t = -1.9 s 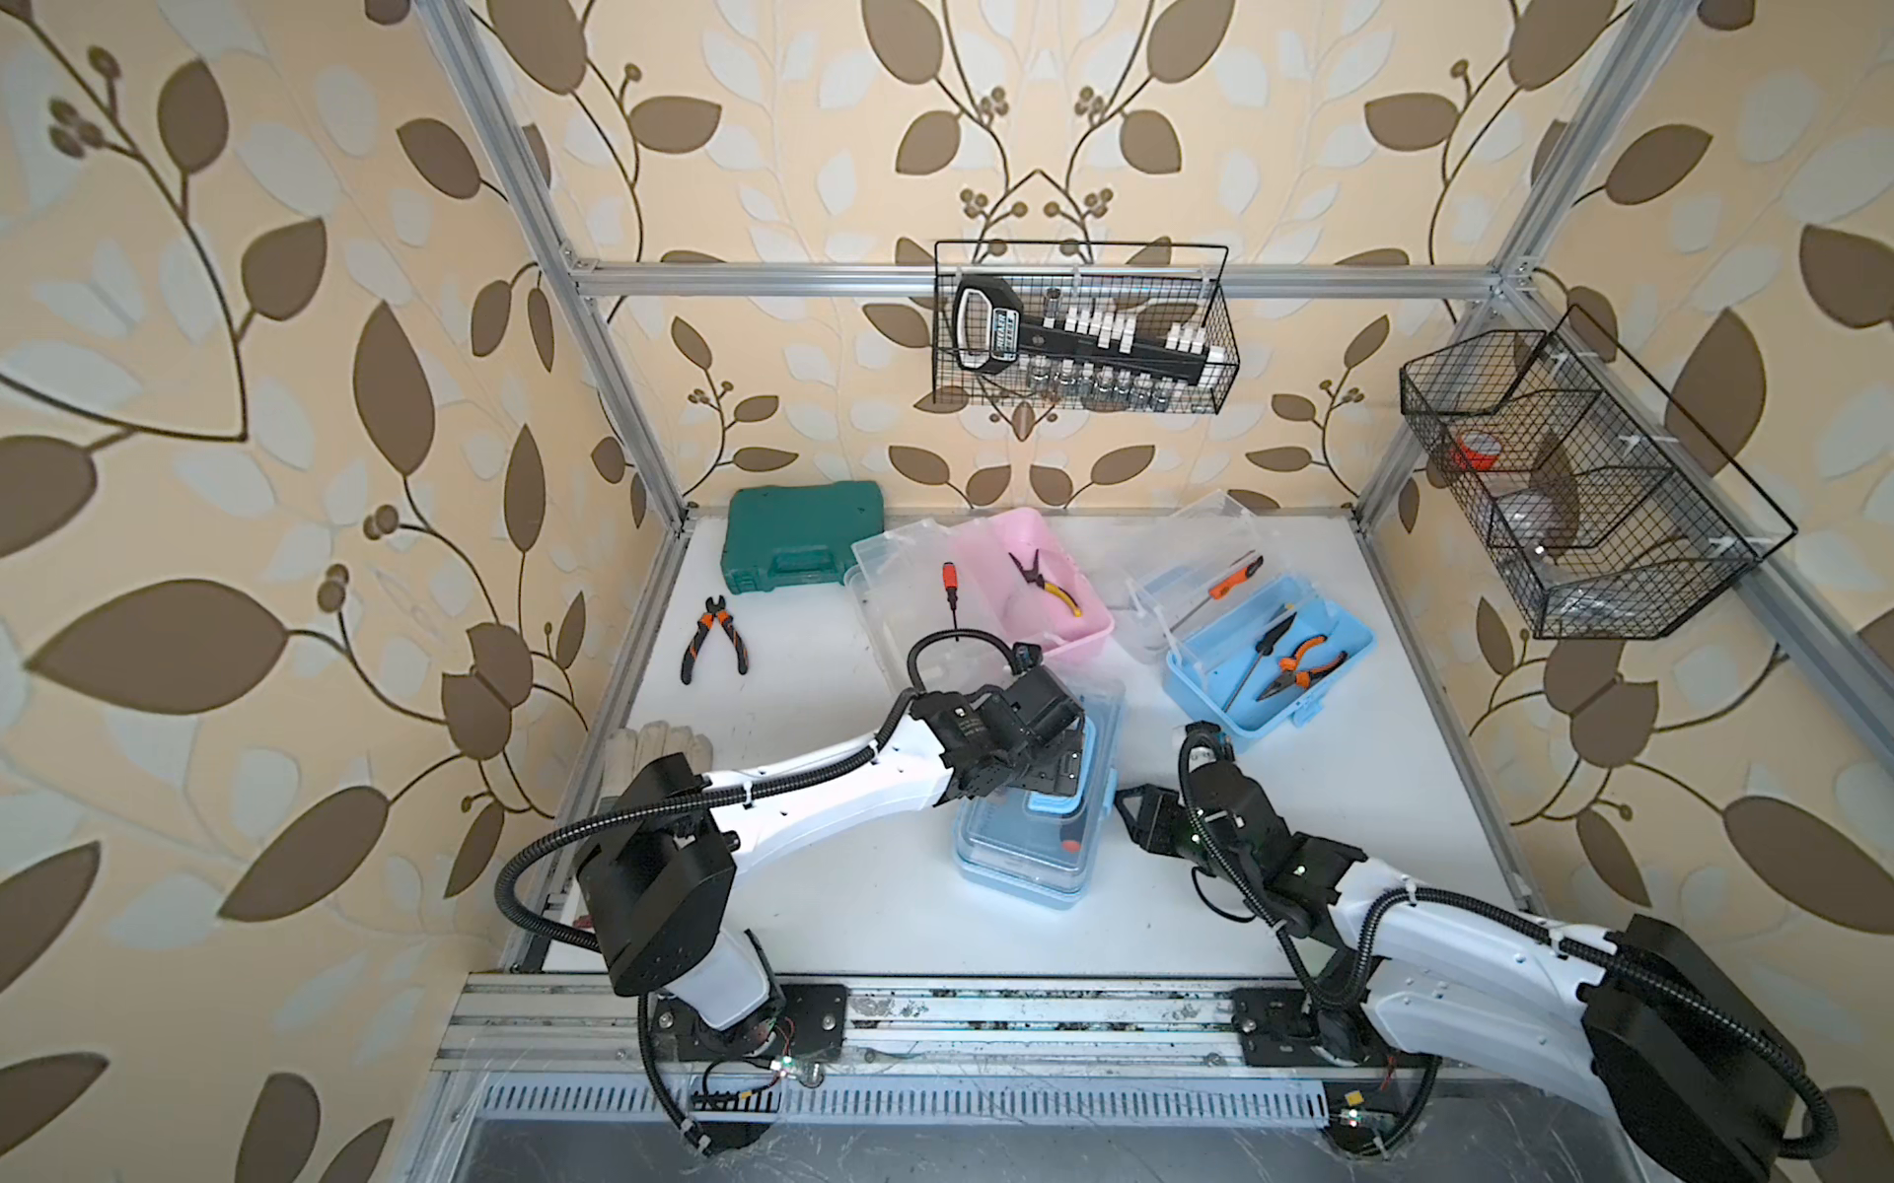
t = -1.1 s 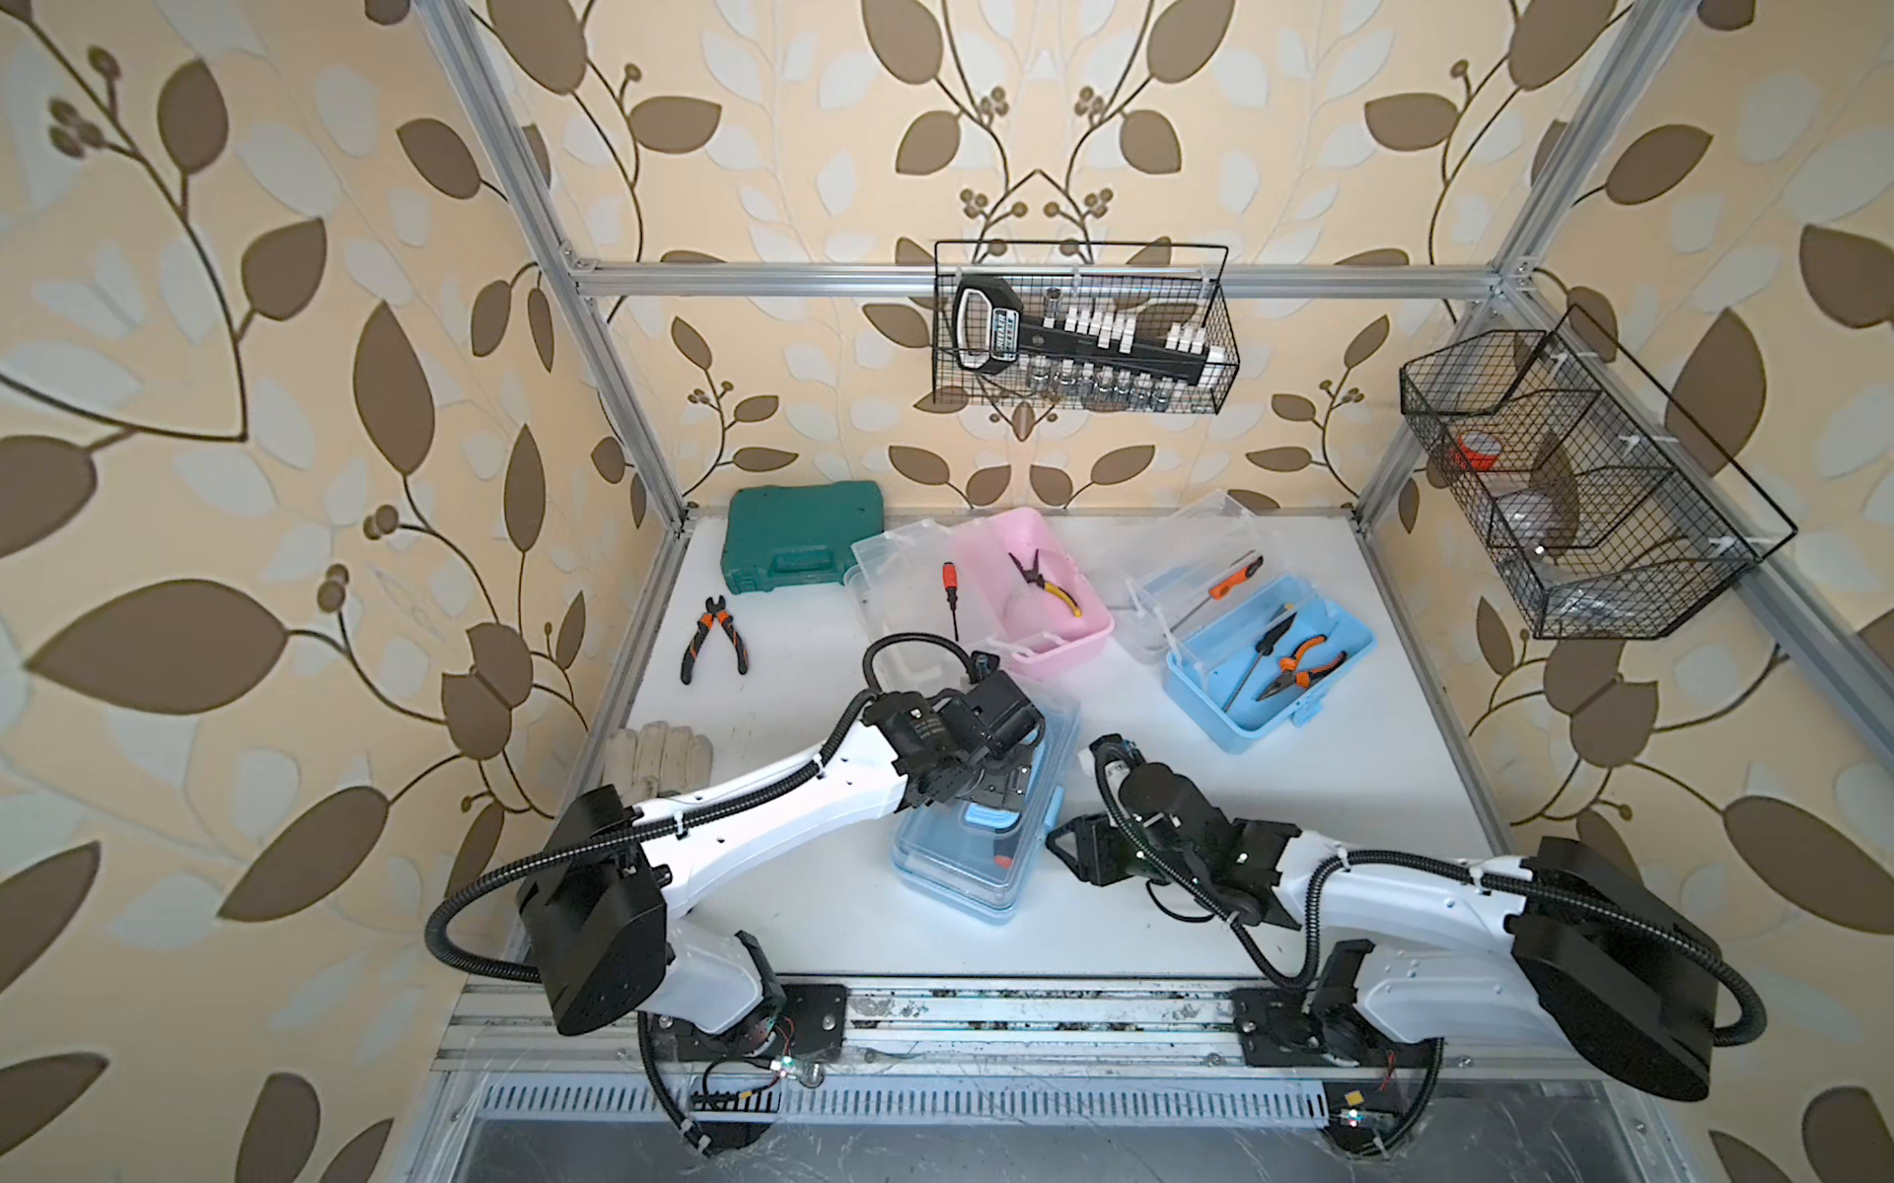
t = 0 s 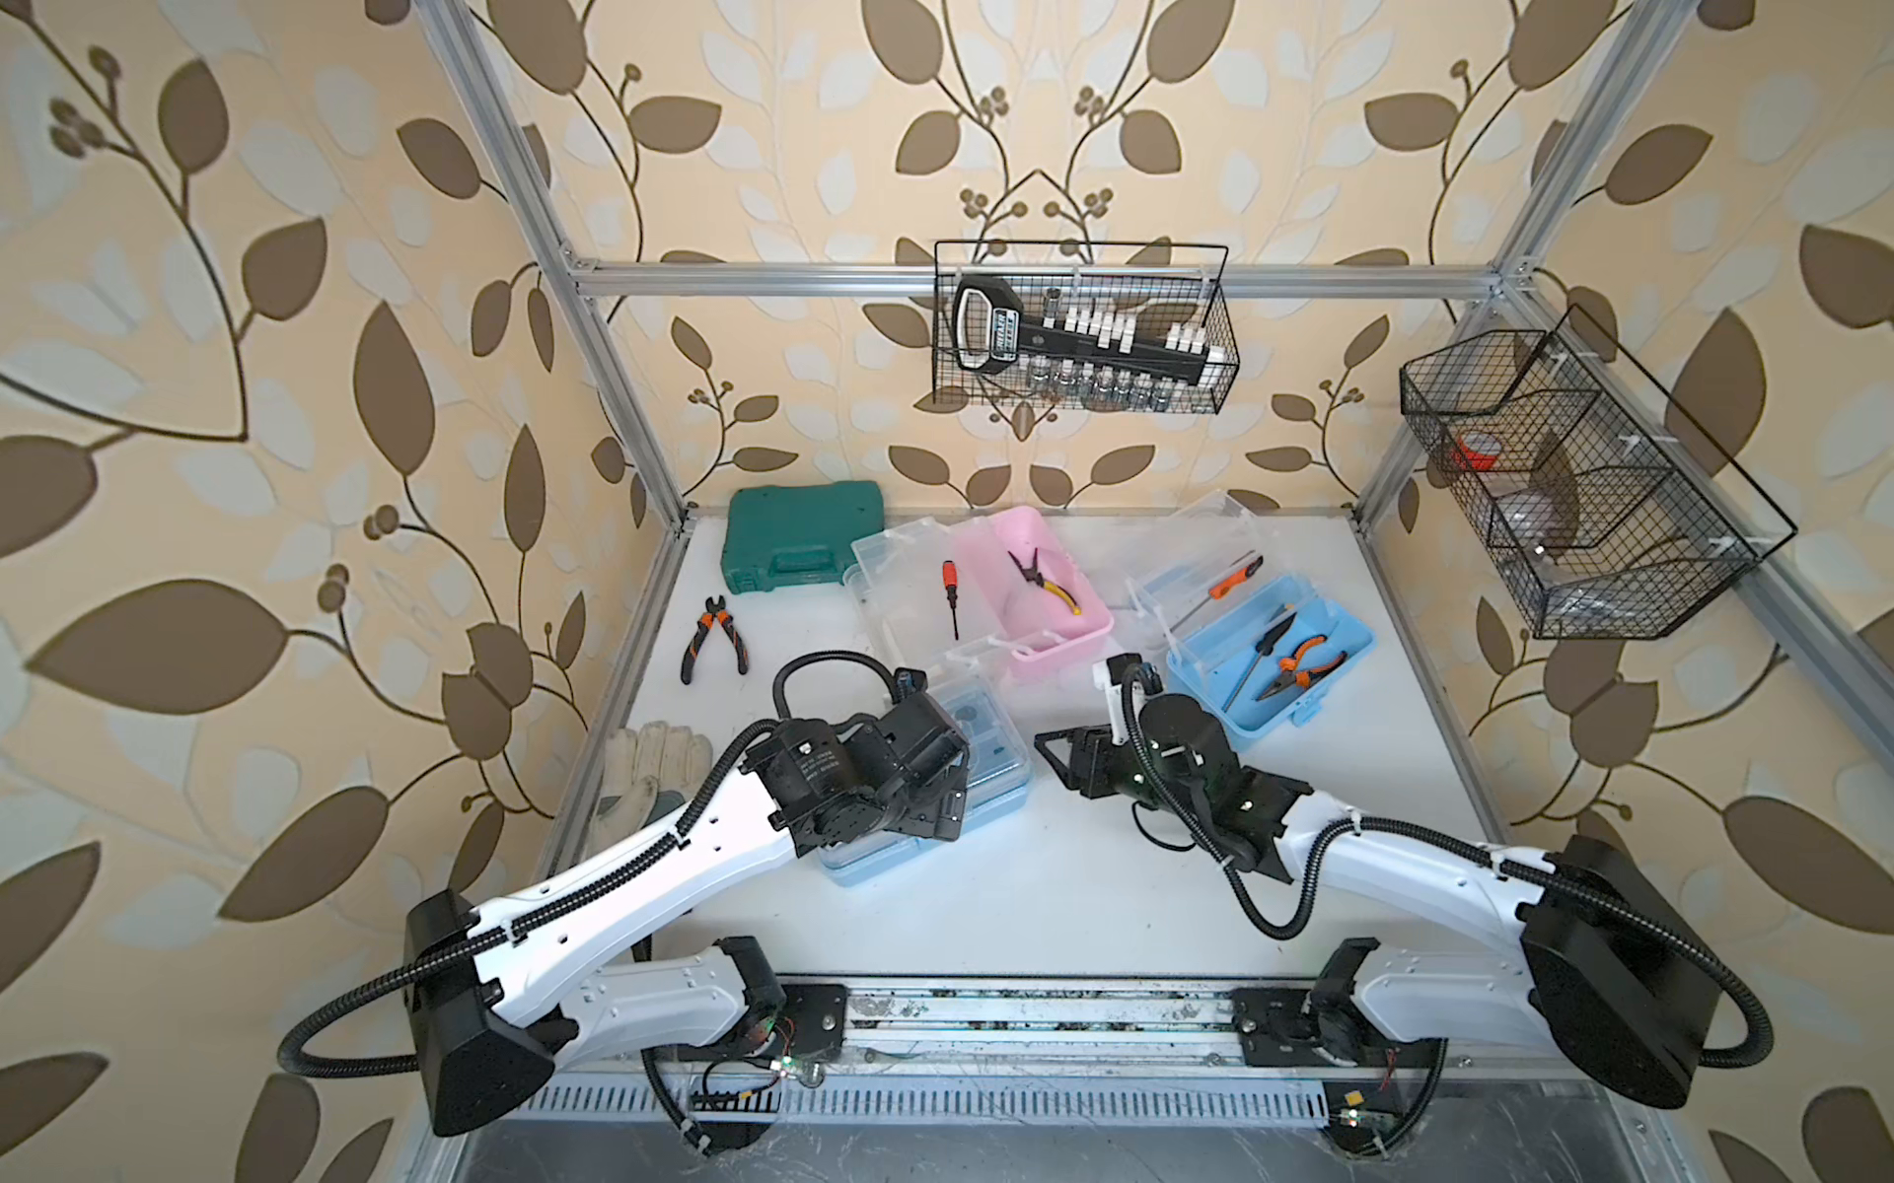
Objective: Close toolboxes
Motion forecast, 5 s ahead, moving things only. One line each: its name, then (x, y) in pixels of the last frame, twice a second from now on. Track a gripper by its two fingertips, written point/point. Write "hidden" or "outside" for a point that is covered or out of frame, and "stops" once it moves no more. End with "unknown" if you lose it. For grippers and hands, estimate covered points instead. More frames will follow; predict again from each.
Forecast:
light blue toolbox with clear lid: (914, 787) (912, 784) (885, 784) (840, 772) (834, 746) (842, 715) (855, 704) (851, 700) stops
robot's left gripper: (871, 781)/(952, 798) (854, 822)/(934, 847) (809, 821)/(890, 833) (784, 829)/(866, 825) (780, 822)/(860, 823) (775, 792)/(854, 791) (790, 766)/(870, 758) (843, 738)/(921, 733) (900, 764)/(976, 766) (928, 786)/(1002, 787) (923, 788)/(996, 786)
robot's right gripper: (1037, 741)/(1066, 738) (1032, 756)/(1063, 752) (1000, 776)/(1029, 767) (955, 786)/(982, 773) (938, 773)/(965, 761) (912, 769)/(939, 757) (917, 767)/(945, 754) (1057, 669)/(1090, 673) (1074, 638)/(1107, 647) (1092, 606)/(1123, 618) (1100, 603)/(1123, 611)

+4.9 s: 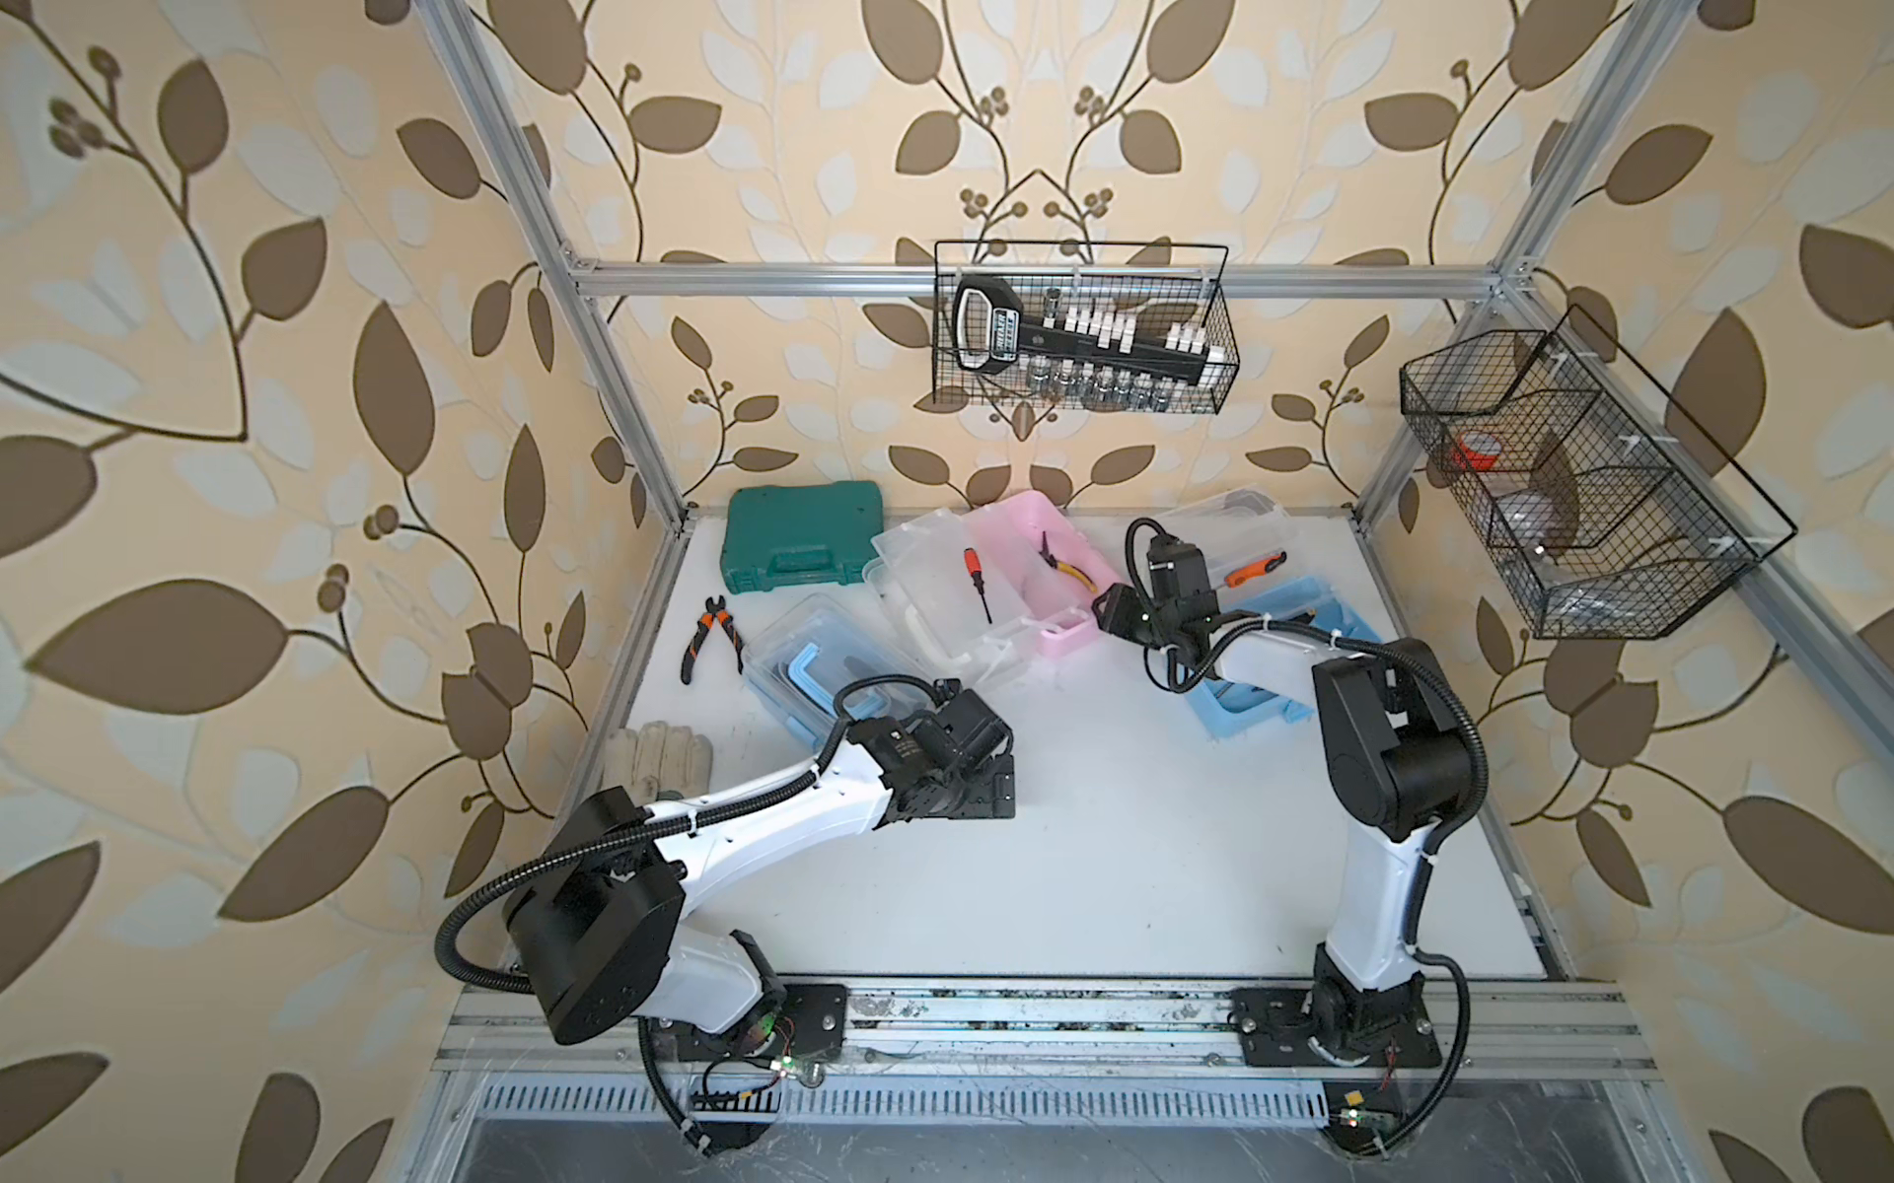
pink toolbox with clear lid: (1000, 586) (997, 591) (1000, 597) (1009, 603) (1009, 603) (1009, 603) (1009, 603) (1001, 606) (1006, 614) (1023, 625) (1048, 662)
small red-handled screwdriver: (977, 580) (974, 586) (980, 591) (985, 594) (985, 594) (985, 594) (985, 594) (978, 597) (979, 605) (997, 616) (1022, 656)
yellow-handled pliers: (1062, 565) (1056, 562) (1062, 565) (1071, 574) (1071, 574) (1071, 574) (1071, 574) (1066, 579) (1069, 591) (1093, 606) (1117, 642)
robot's left gripper: (930, 789)/(1003, 789) (886, 797)/(959, 793) (827, 800)/(901, 785) (830, 796)/(903, 784) (830, 793)/(905, 781) (871, 786)/(944, 778) (903, 768)/(973, 760) (890, 770)/(961, 762) (865, 770)/(939, 760) stops
robot's right gripper: (1097, 604)/(1124, 614) (1103, 599)/(1121, 605) (1110, 609)/(1129, 614) (1125, 649)/(1145, 653) (1134, 691)/(1160, 697) (1117, 604)/(1146, 610) (1085, 599)/(1111, 604) (1077, 607)/(1102, 609) (1075, 633)/(1100, 633) (1095, 655)/(1122, 656) (1121, 690)/(1150, 691)

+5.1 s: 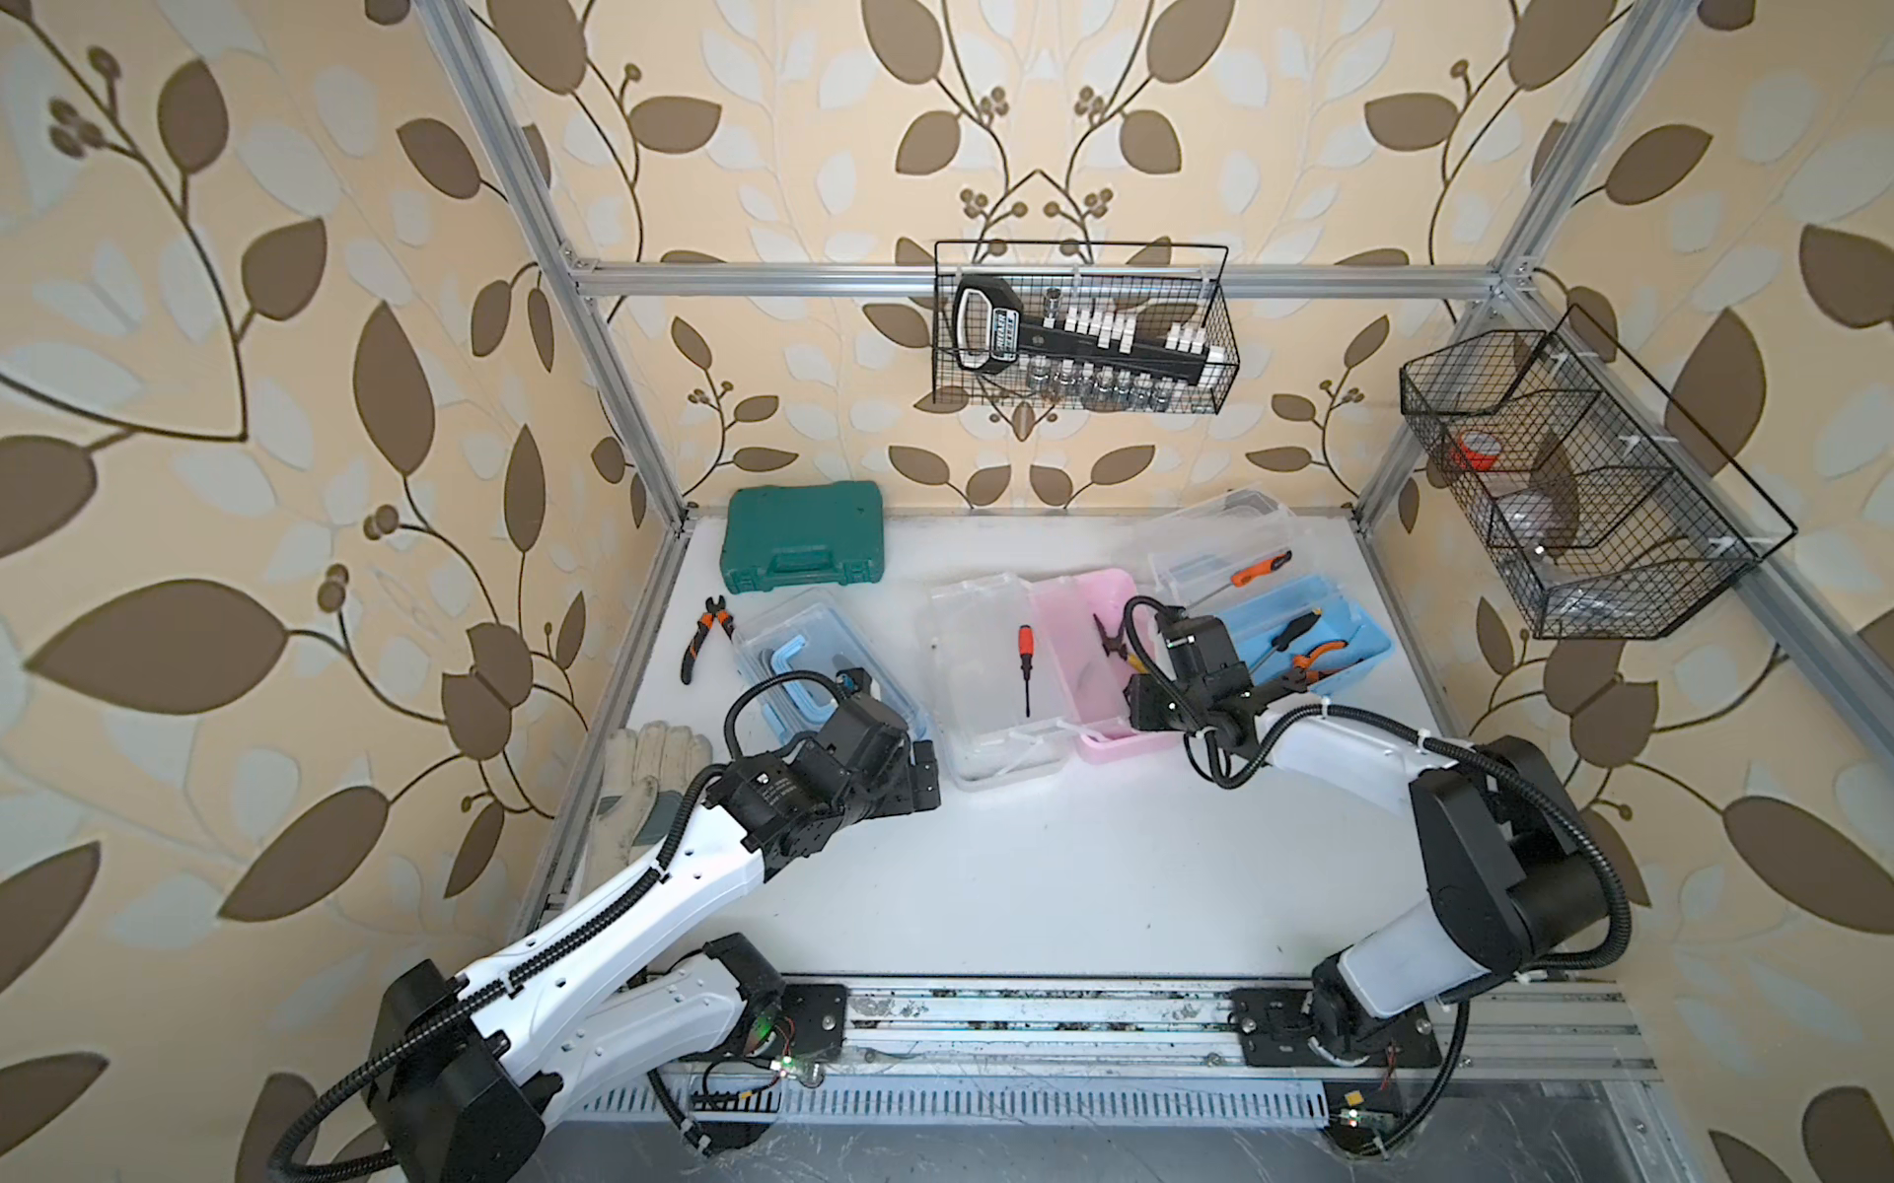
pink toolbox with clear lid: (1054, 671) (1068, 707) (1071, 712) (1074, 714) (1078, 715) (1084, 715) (1100, 712) (1094, 704) (1089, 701) (1088, 703) (1068, 713)
small red-handled screwdriver: (1027, 665) (1042, 704) (1042, 709) (1045, 710) (1048, 710) (1054, 710) (1074, 708) (1095, 692) (1105, 687) (1113, 689) hidden
yellow-handled pliers: (1122, 651) (1145, 686) (1148, 697) (1152, 700) (1157, 702) (1162, 703) (1171, 701) (1165, 703) (1161, 704) (1163, 704) hidden
robot's left gripper: (858, 775)/(932, 766) (868, 775)/(942, 768) (881, 758)/(955, 752) (875, 752)/(949, 747) (874, 745)/(948, 742) (891, 720)/(964, 720) (911, 708)/(983, 712) (944, 674)/(1016, 683) (947, 659)/(1019, 670) (965, 656)/(1038, 670) (1052, 674)/(1125, 699)
robot's right gripper: (1125, 701)/(1155, 701) (1139, 745)/(1169, 746) (1138, 759)/(1172, 762) (1160, 689)/(1198, 698) (1194, 706)/(1230, 718) (1206, 710)/(1230, 719) (1195, 720)/(1216, 727) (1166, 730)/(1185, 735) (1144, 741)/(1169, 746) (1137, 747)/(1167, 752) (1108, 743)/(1144, 748)

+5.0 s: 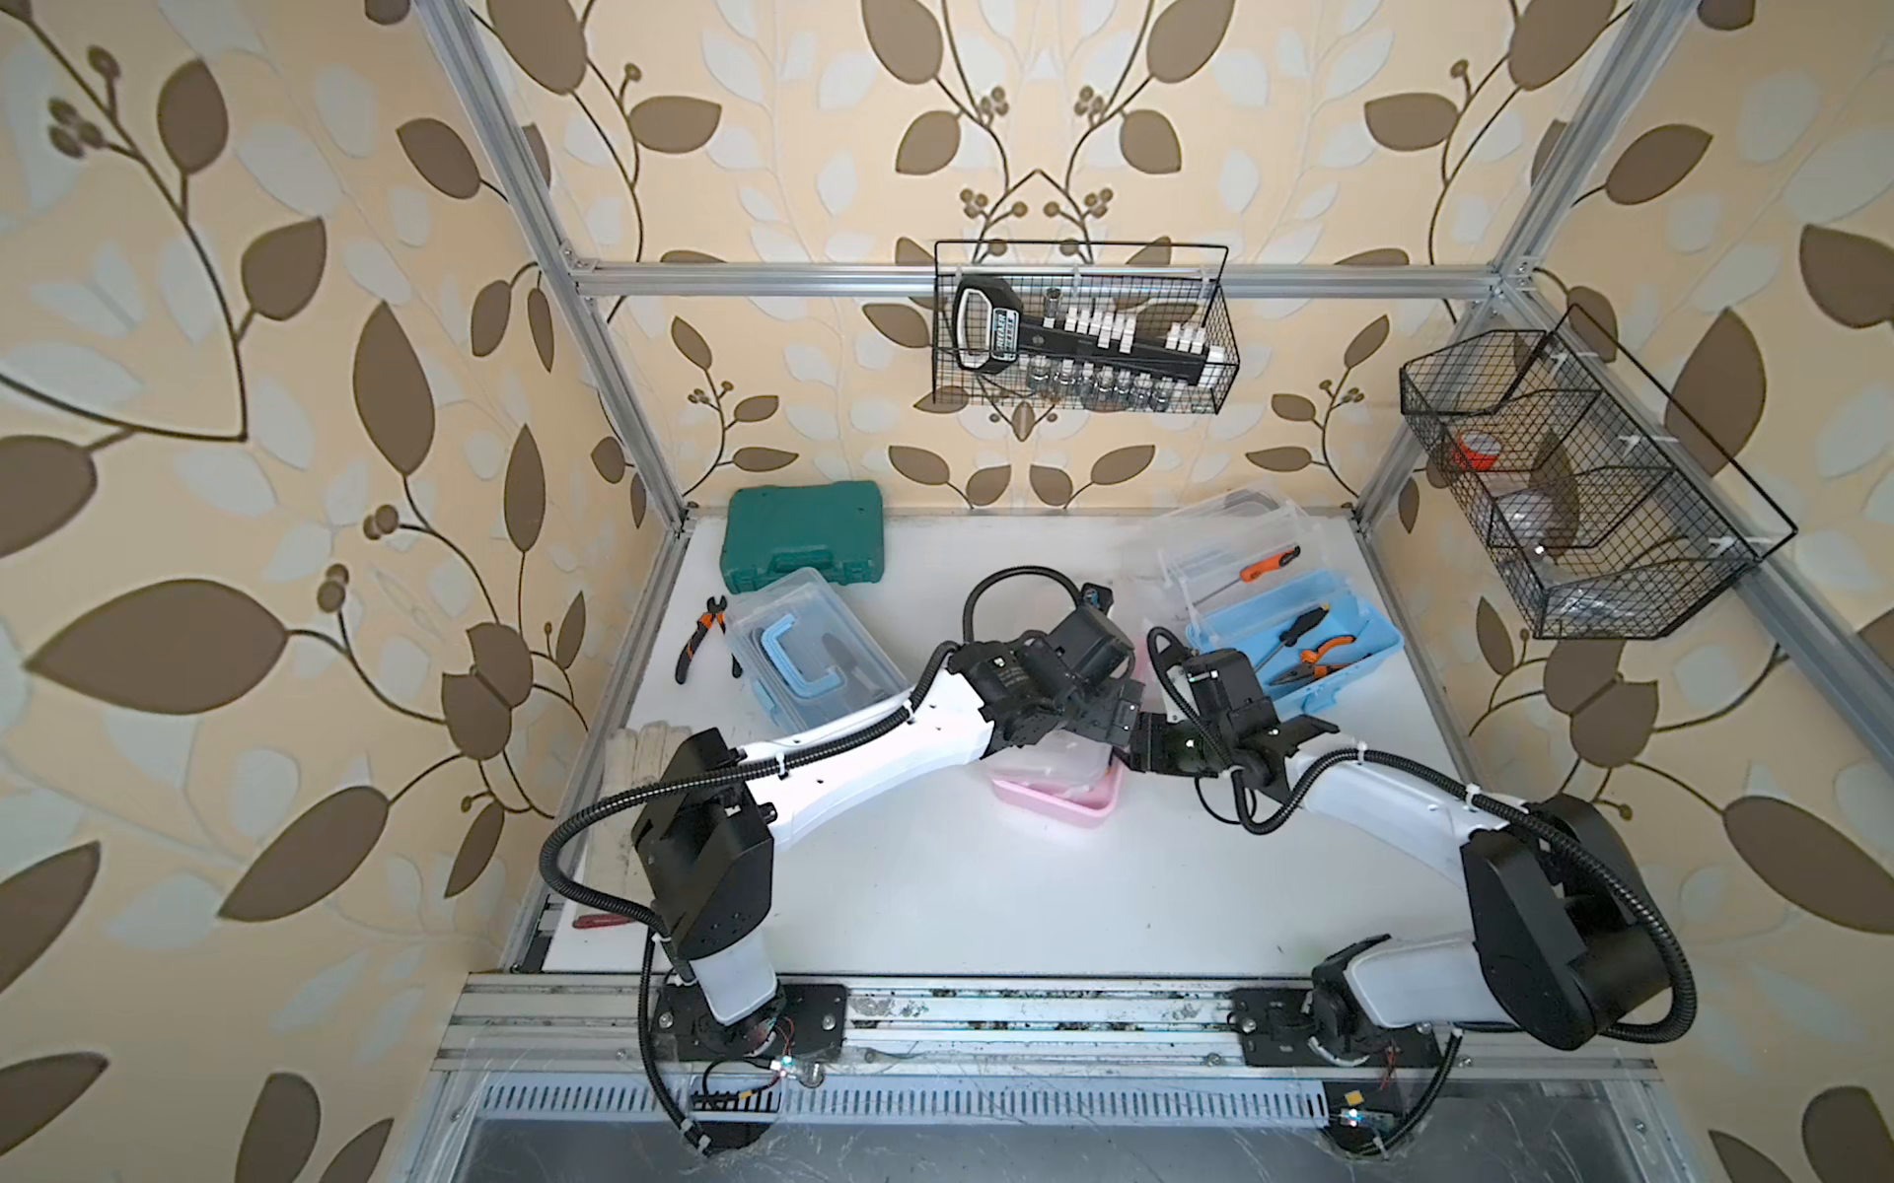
robot's left gripper: (1052, 674)/(1125, 699) (1056, 687)/(1129, 713) (1041, 657)/(1113, 684) (1024, 654)/(1092, 679) (1017, 664)/(1086, 686) (1011, 675)/(1081, 693) stops
robot's right gripper: (1108, 743)/(1144, 748) (1119, 726)/(1156, 731) (1147, 708)/(1186, 716) (1144, 725)/(1183, 734) (1147, 677)/(1187, 685) (1119, 608)/(1157, 614) (1108, 610)/(1145, 615) (1161, 681)/(1201, 691) (1120, 755)/(1161, 757) (1109, 755)/(1153, 759) (1123, 752)/(1169, 760)

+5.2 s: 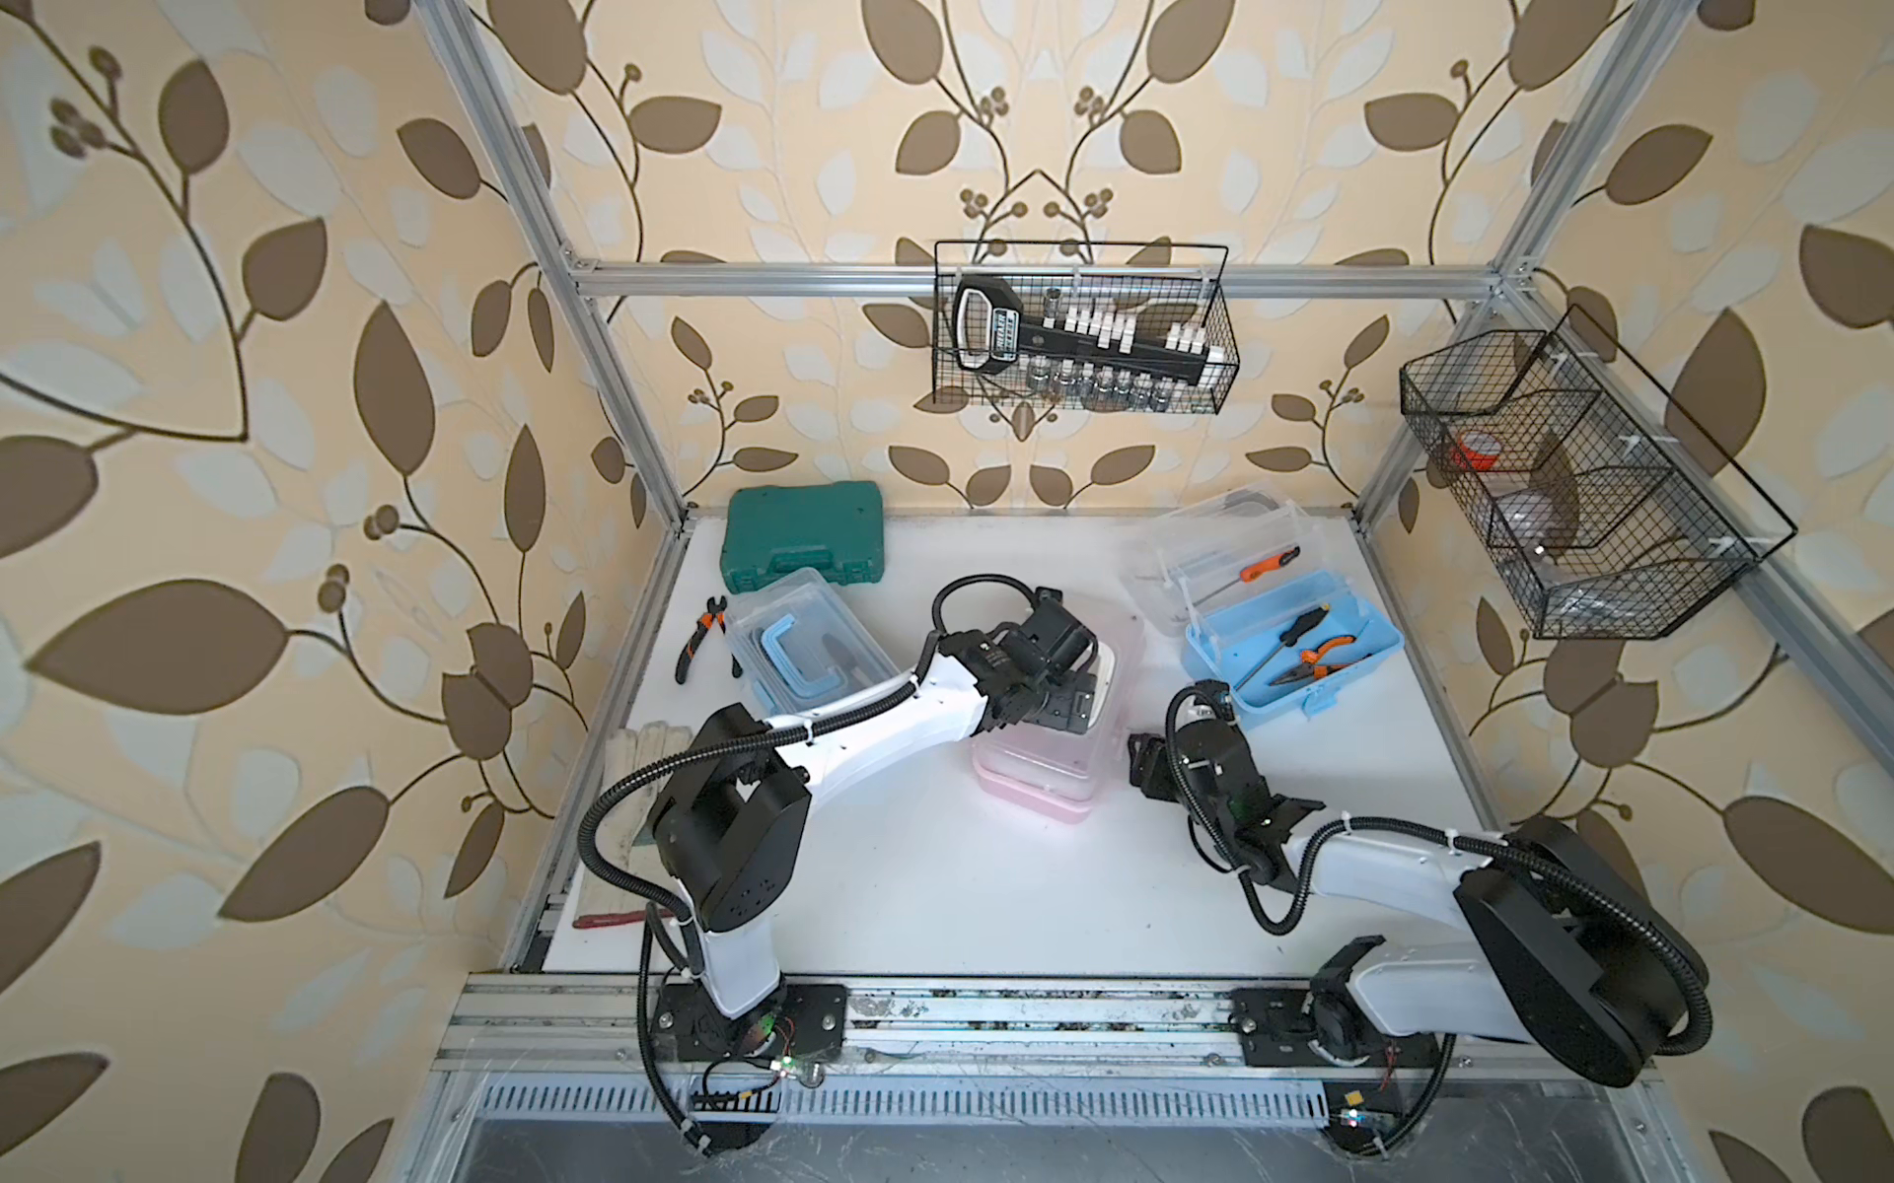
robot's right gripper: (1132, 740)/(1179, 749) (1110, 754)/(1156, 758) (1123, 750)/(1171, 757) (1124, 746)/(1173, 752) (1109, 752)/(1171, 752) (1120, 743)/(1188, 745) (1131, 725)/(1199, 731) (1134, 717)/(1192, 724) (1132, 709)/(1173, 721) (1121, 707)/(1154, 720) (1119, 713)/(1143, 725)

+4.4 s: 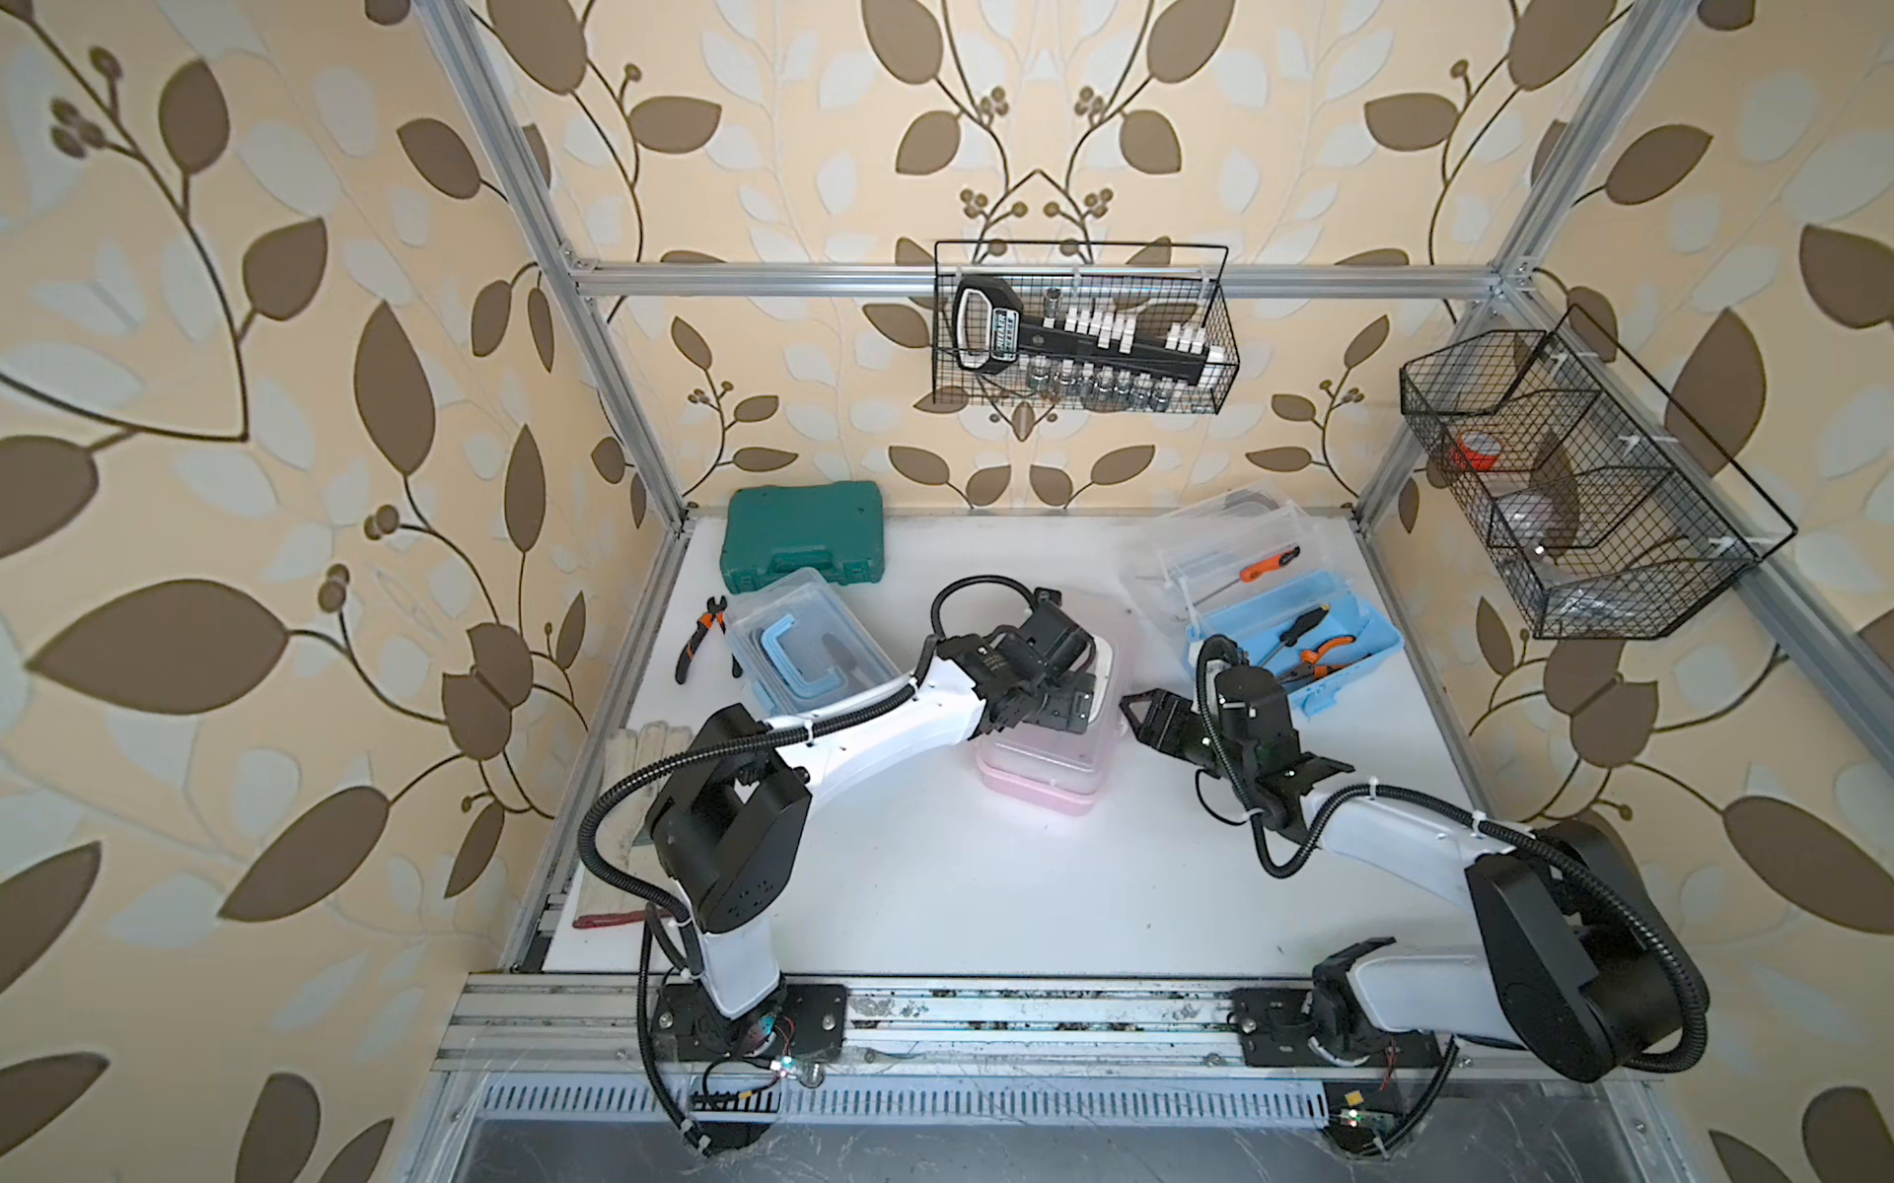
robot's right gripper: (1122, 703)/(1155, 715) (1119, 712)/(1146, 724) (1119, 712)/(1132, 719) (1122, 713)/(1132, 719) (1125, 716)/(1134, 721) (1133, 721)/(1140, 724) (1134, 719)/(1142, 722) (1123, 700)/(1138, 704) (1113, 687)/(1129, 692) (1170, 680)/(1182, 685) (1161, 720)/(1167, 723)

